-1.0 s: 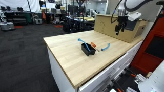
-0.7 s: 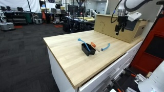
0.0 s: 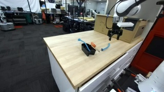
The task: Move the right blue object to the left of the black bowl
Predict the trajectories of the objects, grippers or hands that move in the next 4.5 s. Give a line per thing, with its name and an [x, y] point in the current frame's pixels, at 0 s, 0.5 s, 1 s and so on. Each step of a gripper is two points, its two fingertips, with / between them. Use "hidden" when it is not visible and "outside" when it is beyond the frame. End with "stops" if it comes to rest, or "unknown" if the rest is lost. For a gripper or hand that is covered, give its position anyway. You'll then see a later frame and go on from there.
curved blue plastic tool: [106, 48] [106, 48] [106, 48] [106, 48] [106, 48] [106, 47] [104, 43] [94, 38] [83, 38] [77, 49]
black robot gripper: [110, 40]/[118, 40] [105, 43]/[113, 45] [102, 44]/[110, 47] [104, 47]/[110, 50] [105, 48]/[109, 50] [106, 47]/[107, 48] [103, 43]/[105, 43] [94, 39]/[95, 39] [84, 40]/[85, 39] [77, 50]/[79, 49]

